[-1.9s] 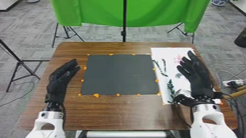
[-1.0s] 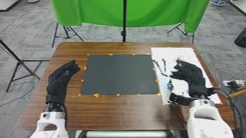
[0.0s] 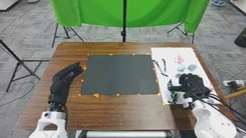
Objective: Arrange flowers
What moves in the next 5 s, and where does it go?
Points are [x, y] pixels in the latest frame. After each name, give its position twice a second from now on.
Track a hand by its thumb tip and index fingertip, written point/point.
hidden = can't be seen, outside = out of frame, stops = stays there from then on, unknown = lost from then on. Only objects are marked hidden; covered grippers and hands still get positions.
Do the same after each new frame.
dark green leafy sprig: [172, 91] [173, 92] [174, 92] [144, 82] [117, 77] [101, 81] [100, 85] [100, 87] stops
left robot hand: [73, 73]/[83, 70] [71, 73]/[83, 70] [70, 72]/[83, 70] [61, 75]/[73, 74] [58, 77]/[69, 77] [63, 77]/[74, 77] [66, 77]/[77, 76] [67, 77]/[78, 76] [66, 77]/[76, 77] [65, 78]/[75, 78] [65, 78]/[75, 79]
right robot hand: [168, 88]/[180, 80] [170, 90]/[177, 83] [172, 91]/[174, 85] [142, 80]/[145, 75] [115, 75]/[118, 69] [101, 77]/[104, 72] [98, 77]/[103, 71] [113, 79]/[120, 73] [156, 83]/[164, 77] [198, 87]/[208, 81] [204, 91]/[212, 88]

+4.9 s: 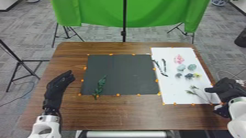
thin branched sprig with buds: [201, 94] [201, 94] [195, 82] [145, 81] [114, 83] [110, 87] [110, 87] [109, 87] [108, 86] [108, 86] [111, 85]
left robot hand: [65, 78]/[75, 79] [65, 79]/[75, 79] [65, 79]/[75, 79] [65, 79]/[76, 79] [66, 79]/[77, 78] [68, 79]/[79, 78] stops
right robot hand: [205, 90]/[214, 86] [200, 97]/[205, 94] [195, 85]/[200, 82] [147, 82]/[150, 78] [116, 81]/[119, 77] [111, 87]/[116, 80] [108, 87]/[114, 81] [102, 94]/[107, 89] [99, 95]/[104, 88] [100, 92]/[105, 84] [105, 89]/[110, 82]

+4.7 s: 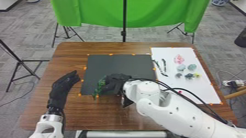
thin branched sprig with buds: [109, 85] [112, 85] [116, 84] stops
dark V-shaped sprig: [161, 67] [161, 67] [161, 67] hidden hidden hidden [161, 67] hidden [161, 71] [144, 82] [139, 85]
right robot hand: [100, 90]/[105, 82] [108, 88]/[114, 81] [116, 86]/[122, 80] [125, 77]/[132, 71] [135, 66]/[142, 61] [144, 62]/[153, 58] [154, 64]/[164, 61] [157, 64]/[160, 61] [155, 64]/[158, 61] [141, 75]/[143, 72] [138, 77]/[143, 76]

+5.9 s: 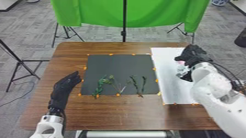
small blue daisy with yellow centre: [178, 76] [178, 76] hidden hidden hidden hidden hidden [93, 81] stops
left robot hand: [70, 80]/[81, 80] [70, 80]/[81, 80] [70, 80]/[81, 79] [53, 82]/[64, 78] [51, 80]/[62, 77] [53, 79]/[66, 76] [55, 78]/[68, 77] [57, 79]/[69, 77] [56, 80]/[68, 79] [57, 81]/[70, 80] [58, 81]/[70, 80]
right robot hand: [175, 59]/[182, 54] [175, 72]/[182, 68] [176, 77]/[179, 73] [144, 62]/[146, 58] [102, 65]/[102, 60] [91, 74]/[89, 70] [92, 74]/[91, 68] [107, 52]/[107, 43] [182, 58]/[190, 53] [183, 75]/[189, 72] [153, 68]/[156, 64]

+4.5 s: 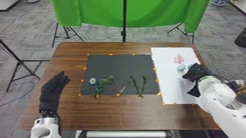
yellow flower: hidden hidden [197, 75] [197, 75] [197, 75] [197, 75] hidden [197, 75] [197, 74] [198, 71] [158, 71]
right robot hand: [183, 77]/[188, 73] [151, 68]/[154, 64] [119, 59]/[119, 54] [107, 64]/[106, 59] [104, 70]/[102, 65] [100, 66]/[102, 61] [135, 44]/[141, 38] [181, 51]/[189, 46] [196, 68]/[202, 64] [197, 74]/[200, 70] [159, 73]/[160, 69]

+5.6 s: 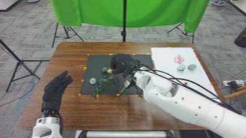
yellow flower: [110, 71] [108, 72] [106, 73] [106, 75] [107, 77] [108, 79] stops
pale blue flower: [181, 68] [181, 68] [181, 68] [181, 68] [181, 68] [181, 68] [178, 66] [176, 63] [124, 62] [123, 72] [122, 78]
right robot hand: [112, 72]/[111, 68] [110, 74]/[109, 69] [108, 75]/[107, 70] [127, 68]/[128, 62] [151, 58]/[155, 52] [176, 48]/[181, 41] [174, 57]/[179, 51] [172, 66]/[176, 61] [123, 65]/[124, 59] [121, 74]/[122, 68] [120, 80]/[121, 74]

